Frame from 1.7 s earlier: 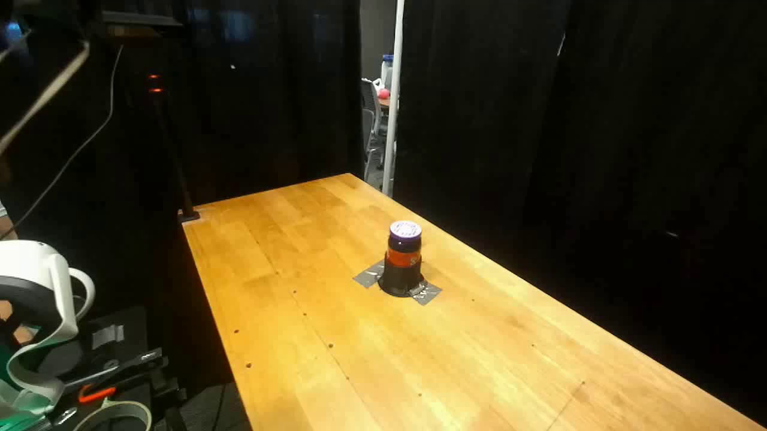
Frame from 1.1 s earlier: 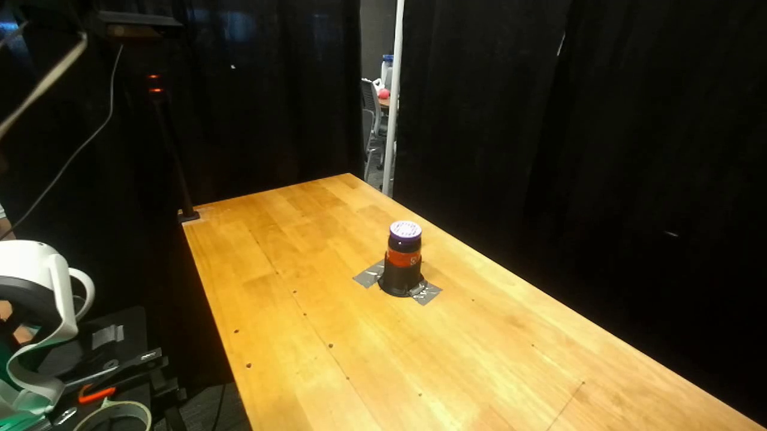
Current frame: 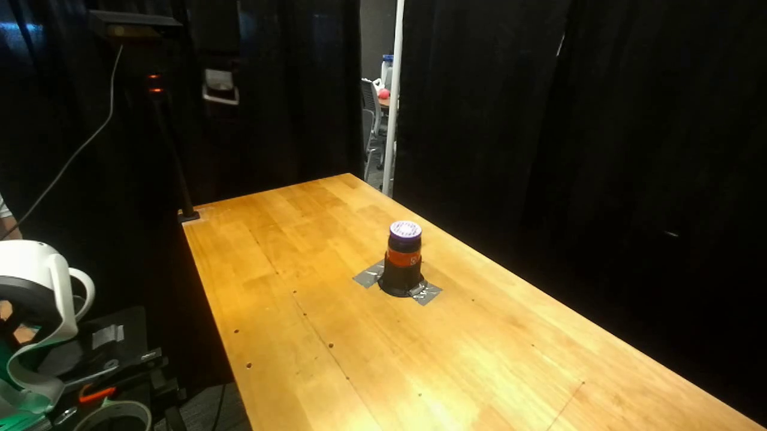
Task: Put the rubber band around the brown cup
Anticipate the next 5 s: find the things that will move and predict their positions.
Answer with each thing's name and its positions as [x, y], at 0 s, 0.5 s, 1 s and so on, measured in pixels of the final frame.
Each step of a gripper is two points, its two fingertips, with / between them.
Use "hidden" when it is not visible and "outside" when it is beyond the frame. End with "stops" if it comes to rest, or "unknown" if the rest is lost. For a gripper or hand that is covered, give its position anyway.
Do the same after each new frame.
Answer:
rubber band: [221, 96] [336, 118] [370, 152] [398, 187] [417, 218] [414, 231] [413, 235] [414, 240] [416, 241] [410, 241] [394, 247]
gripper: [227, 121]/[226, 110] [354, 139]/[335, 125] [410, 180]/[386, 165] [432, 208]/[408, 192] [431, 231]/[408, 213] [423, 242]/[403, 221] [422, 248]/[402, 226] [425, 253]/[404, 231] [428, 249]/[406, 228] [425, 256]/[402, 235] [402, 261]/[379, 240]

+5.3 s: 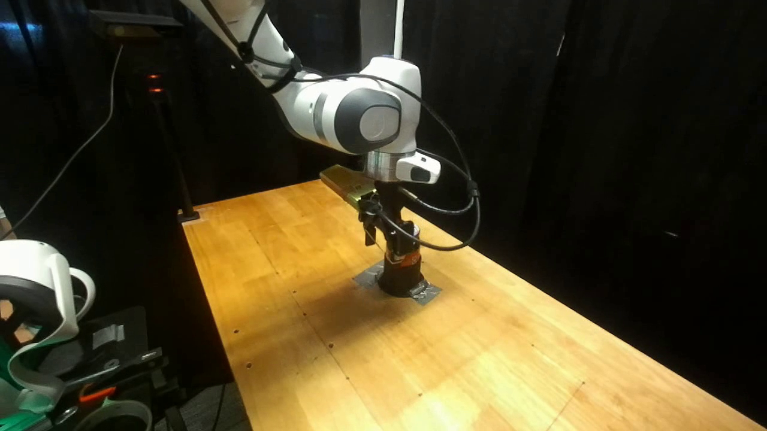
rubber band: [385, 253] [395, 249] [400, 247] [400, 247] [401, 247] [401, 247] [395, 243] [388, 236] [389, 236] [392, 238] [396, 242]
gripper: [394, 267]/[370, 245] [396, 265]/[372, 242] [392, 271]/[367, 250] [395, 269]/[368, 252] [399, 274]/[372, 257] [394, 271]/[377, 259] [371, 253]/[369, 251] [357, 228]/[354, 226] [357, 234]/[355, 232] [366, 224]/[364, 223] [369, 234]/[367, 232]

